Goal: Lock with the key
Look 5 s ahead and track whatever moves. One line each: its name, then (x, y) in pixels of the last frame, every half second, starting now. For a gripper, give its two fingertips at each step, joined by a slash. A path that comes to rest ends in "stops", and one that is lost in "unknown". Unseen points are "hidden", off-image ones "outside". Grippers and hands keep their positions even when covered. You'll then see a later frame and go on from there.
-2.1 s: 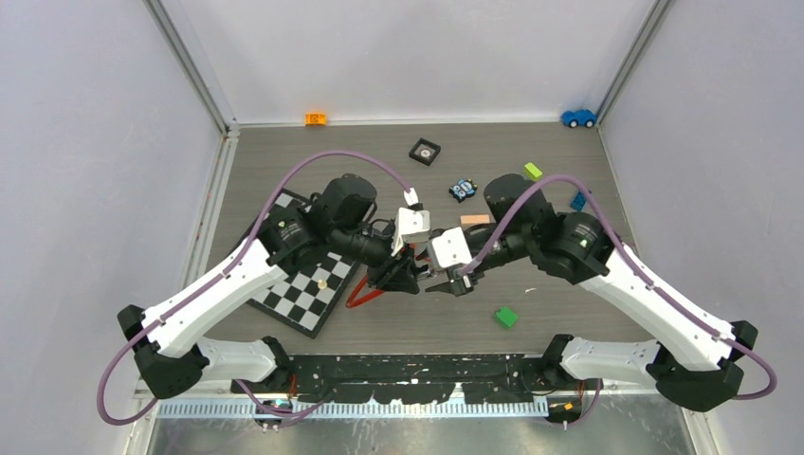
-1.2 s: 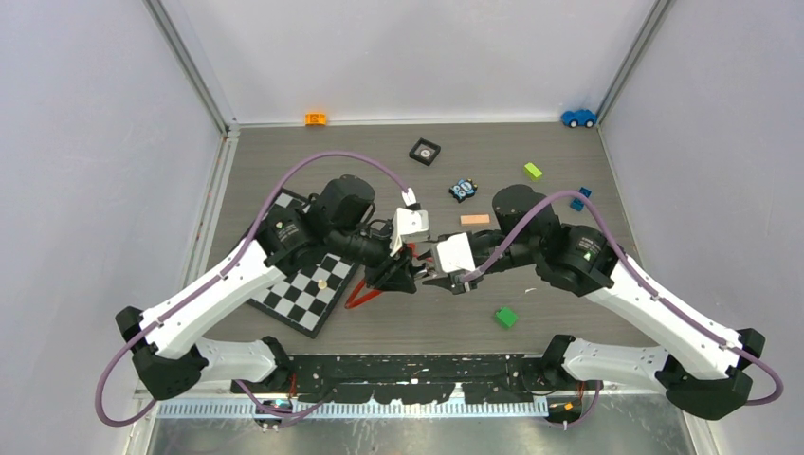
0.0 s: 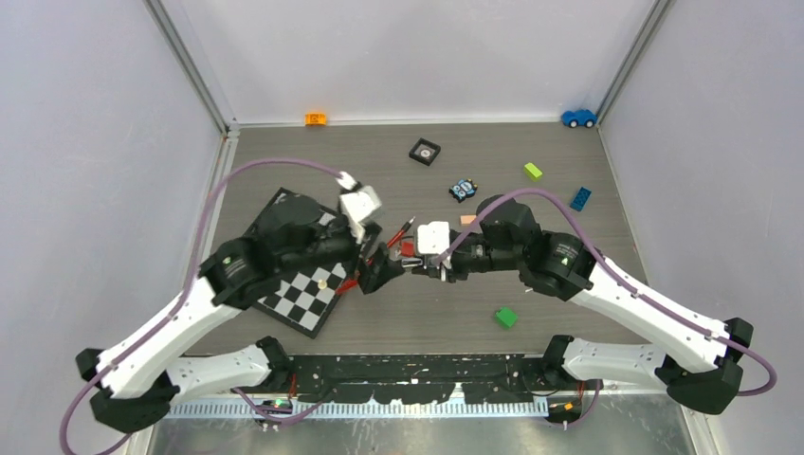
red cable lock: (379, 259) (392, 258) (404, 256) (391, 249) (367, 226) (385, 227) (412, 237) (423, 251) (434, 282) (440, 309) (444, 311)
robot's left gripper: (381, 229)/(405, 267) (360, 228)/(379, 226) (367, 228)/(382, 217) (375, 229)/(381, 222) (378, 233)/(381, 232) (372, 252)/(376, 254) (392, 278)/(394, 283) (387, 276)/(389, 281) (389, 274)/(390, 275) (383, 286)/(397, 314) (394, 317)/(411, 349)
robot's right gripper: (414, 267)/(414, 254) (393, 235)/(398, 224) (387, 233)/(393, 222) (387, 243)/(392, 231) (394, 258)/(400, 243) (410, 264)/(426, 237) (417, 233)/(433, 208) (442, 256)/(452, 227) (431, 269)/(434, 240) (439, 260)/(454, 236) (463, 231)/(488, 217)

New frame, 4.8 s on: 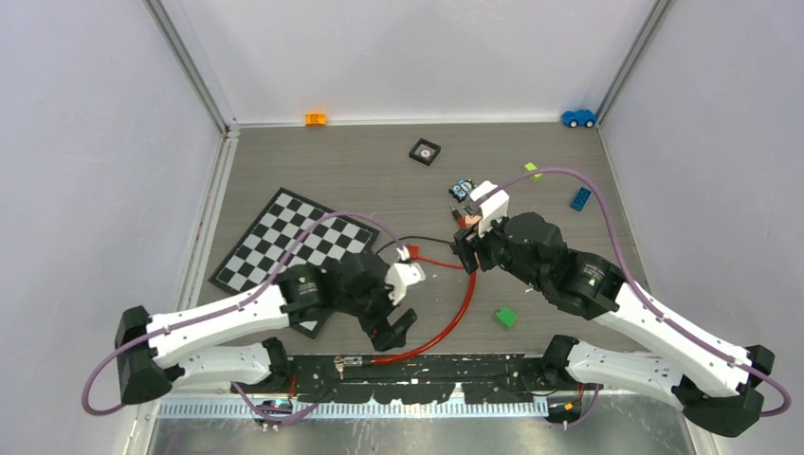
red cable lock: (441, 309) (448, 313) (454, 315) (437, 302) (405, 280) (394, 273) (394, 274) (400, 269) (406, 263) (409, 261) (411, 258)
robot's left gripper: (388, 308)/(404, 341) (398, 331)/(413, 361) (436, 359)/(439, 365) (410, 344)/(412, 345) (389, 283)/(391, 285) (385, 291)/(386, 293) (384, 291)/(385, 293) (358, 260)/(383, 296) (349, 247)/(371, 281) (340, 242)/(355, 263) (350, 258)/(355, 268)
robot's right gripper: (452, 244)/(474, 226) (472, 224)/(498, 212) (480, 220)/(506, 209) (502, 215)/(530, 207) (453, 277)/(466, 246) (423, 286)/(424, 250) (408, 272)/(407, 264) (414, 260)/(415, 255) (425, 270)/(425, 265) (431, 278)/(431, 273) (430, 276)/(431, 270)

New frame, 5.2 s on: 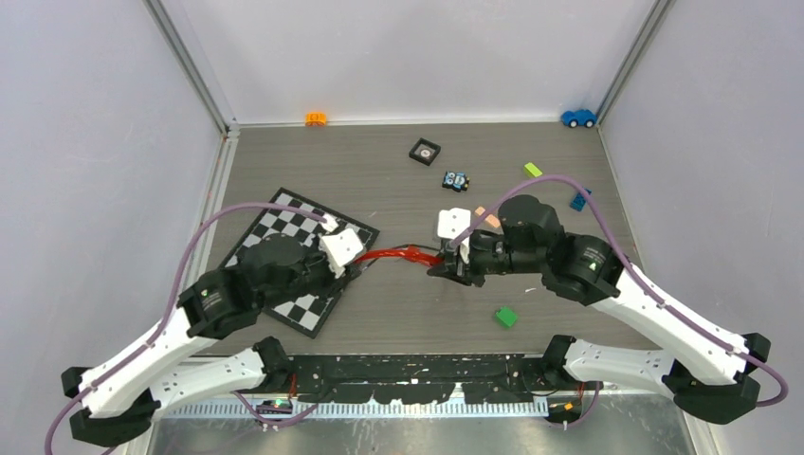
red cable lock: (412, 258) (435, 250) (445, 227) (447, 235) (445, 252) (445, 260) (448, 256) (450, 250) (460, 266) (465, 277) (465, 279)
robot's left gripper: (356, 261)/(362, 271) (388, 287)/(389, 299) (402, 229)/(401, 237) (395, 226)/(392, 234) (391, 241)/(388, 249) (389, 245)/(387, 253) (389, 245)/(388, 254) (368, 203)/(384, 237) (338, 170)/(362, 208) (365, 210)/(376, 257) (379, 229)/(386, 275)
robot's right gripper: (428, 270)/(429, 264) (435, 242)/(436, 235) (444, 227)/(447, 220) (440, 237)/(443, 225) (410, 234)/(413, 217) (420, 244)/(423, 215) (417, 226)/(417, 220) (423, 222)/(425, 217) (437, 242)/(438, 237) (429, 263)/(431, 258) (428, 268)/(430, 263)

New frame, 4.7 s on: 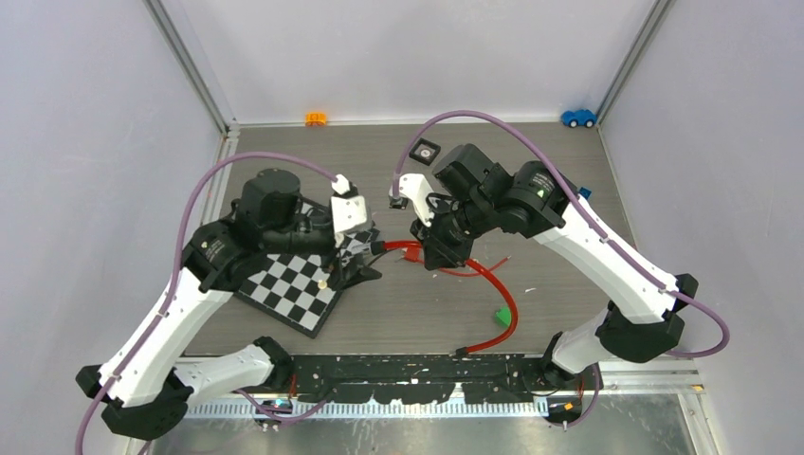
robot's left gripper: (375, 226)/(382, 274) (378, 242)/(381, 255) (380, 245)/(382, 256) (421, 263)/(418, 272) (419, 263)/(415, 272) (419, 251)/(415, 271) (411, 237)/(411, 269) (382, 213)/(389, 257) (394, 233)/(397, 273) (384, 234)/(390, 272) (392, 252)/(393, 263)
robot's right gripper: (428, 266)/(430, 261) (428, 268)/(429, 263) (428, 266)/(429, 261) (445, 259)/(445, 252) (440, 249)/(440, 242) (431, 243)/(431, 236) (432, 247)/(432, 240) (434, 255)/(434, 249) stops

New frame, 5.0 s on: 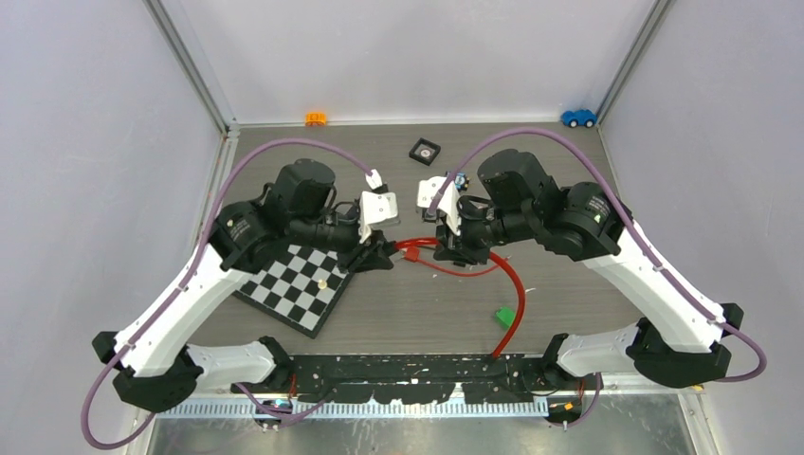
red cable lock: (470, 274) (471, 276) (472, 277) (467, 273) (469, 273) (466, 273) (431, 285) (390, 297) (364, 299) stops
robot's left gripper: (393, 254)/(394, 266) (431, 281)/(426, 290) (424, 231)/(421, 272) (391, 227)/(397, 267) (389, 234)/(393, 252) (386, 236)/(389, 248) (366, 236)/(370, 248) (359, 242)/(360, 243) (357, 241)/(361, 250) (329, 220)/(346, 243) (306, 217)/(329, 246)
robot's right gripper: (435, 255)/(436, 250) (445, 261)/(445, 254) (432, 260)/(432, 254) (431, 255)/(432, 250) (429, 251)/(430, 246) (432, 268)/(440, 239) (451, 273)/(467, 242) (453, 279)/(475, 257) (436, 308)/(453, 291) (422, 308)/(439, 291) (379, 285)/(390, 261)

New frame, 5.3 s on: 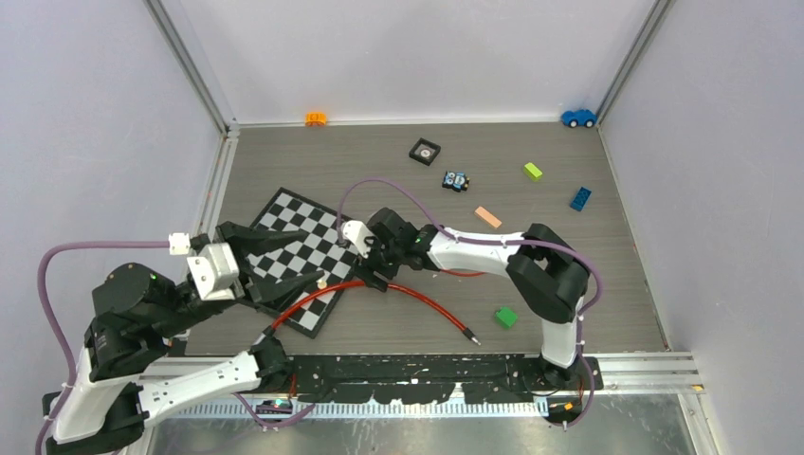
red cable lock: (362, 299) (362, 299) (366, 299) (391, 291) (427, 254) (441, 243) (445, 244) (445, 245) (446, 243) (449, 243) (453, 245)
robot's left gripper: (311, 233)/(328, 269) (315, 236)/(330, 274) (309, 230)/(327, 267) (294, 214)/(323, 252) (308, 212)/(335, 252) (333, 221)/(353, 263) (347, 229)/(363, 268) (347, 232)/(362, 264) (353, 244)/(359, 255) (380, 263)/(385, 275) (409, 272)/(406, 284)
robot's right gripper: (368, 285)/(376, 260) (363, 288)/(370, 263) (354, 290)/(356, 281) (379, 271)/(380, 267) (432, 237)/(434, 232) (463, 222)/(465, 217) (466, 223)/(468, 218) (469, 225)/(471, 220) (469, 225)/(471, 220) (466, 225)/(469, 219) (473, 217)/(476, 211)

